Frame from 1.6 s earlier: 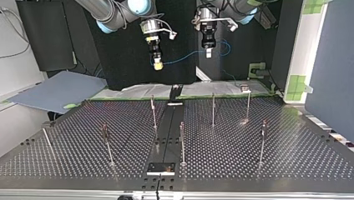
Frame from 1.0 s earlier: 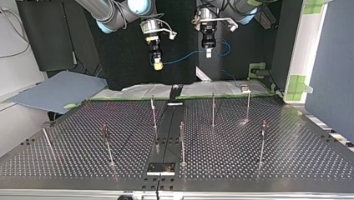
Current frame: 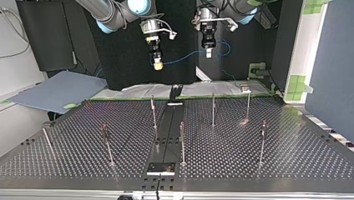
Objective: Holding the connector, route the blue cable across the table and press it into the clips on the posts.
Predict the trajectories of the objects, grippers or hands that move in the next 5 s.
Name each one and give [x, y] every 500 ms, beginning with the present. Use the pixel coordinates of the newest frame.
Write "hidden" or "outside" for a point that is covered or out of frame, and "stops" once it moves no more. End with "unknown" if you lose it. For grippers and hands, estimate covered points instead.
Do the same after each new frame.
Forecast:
robot's right gripper: [159, 66] [159, 66] [159, 66] [159, 66] [159, 66] [159, 66] [159, 66] [163, 61] [163, 57] [163, 57] [160, 61]

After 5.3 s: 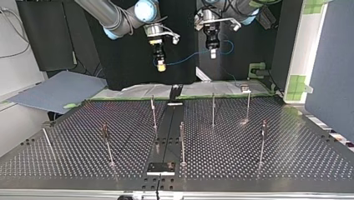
blue cable with connector: [212, 54] [219, 62] [224, 70] [231, 77] [240, 83] [248, 89] [253, 94] [256, 101] [258, 107] [257, 110] [257, 112]
robot's left gripper: [213, 57] [227, 68] [233, 76] [242, 86] [260, 92] [283, 102] [288, 116] [288, 129] [296, 135] [292, 138] [285, 147]
robot's right gripper: [163, 67] [168, 77] [174, 87] [179, 92] [186, 99] [197, 105] [204, 110] [206, 117] [207, 128] [208, 138] [206, 141]

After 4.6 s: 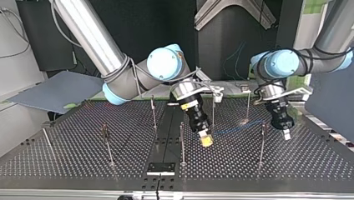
blue cable with connector: [257, 110] [257, 112] [257, 113] [258, 113] [257, 112] [255, 111] [253, 111] [251, 110] [249, 110] stops
robot's left gripper: [289, 139] [284, 147] [287, 145] [288, 139] [285, 126] [276, 114] [273, 108] [256, 105] [251, 113] [250, 123] [248, 134]
robot's right gripper: [207, 138] [206, 141] [207, 141] [209, 134] [207, 132] [208, 130] [205, 130] [203, 130] [201, 130] [200, 130] [197, 132]

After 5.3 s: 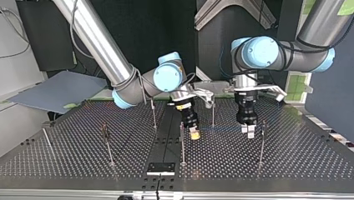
blue cable with connector: [247, 111] [247, 111] [248, 107] [247, 99] [245, 96] [243, 96] [241, 96] [241, 96] [240, 98] [237, 101] [235, 101]
robot's left gripper: [248, 135] [249, 135] [248, 124] [239, 105] [236, 98] [231, 100] [228, 100] [226, 98] [226, 102] [231, 115] [233, 116]
robot's right gripper: [196, 132] [195, 132] [194, 126] [192, 114] [189, 107] [187, 100] [186, 101] [188, 101] [185, 100] [179, 106] [176, 109]

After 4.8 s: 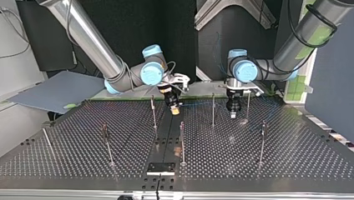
robot's left gripper: [233, 117] [234, 113] [232, 101] [226, 91] [215, 89] [201, 92] [199, 100] [199, 105] [198, 104] [199, 107] [200, 108]
robot's right gripper: [176, 108] [175, 109] [175, 109] [175, 108] [171, 109] [170, 109] [170, 109] [170, 109] [170, 109] [171, 109] [169, 112]

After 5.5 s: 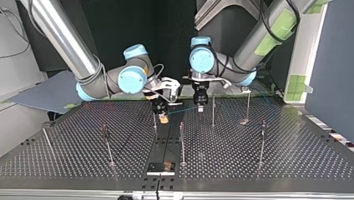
blue cable with connector: [229, 104] [228, 107] [227, 110] [225, 113] [222, 116] [222, 119] [221, 121] [219, 125] [216, 130] [216, 129] [215, 125]
robot's left gripper: [201, 111] [203, 115] [206, 120] [211, 126] [205, 126] [204, 133] [210, 141] [209, 149] [210, 147] [210, 142] [206, 132]
robot's right gripper: [165, 116] [161, 117] [156, 123] [147, 128] [149, 123] [148, 125] [146, 129] [140, 136] [133, 141] stops

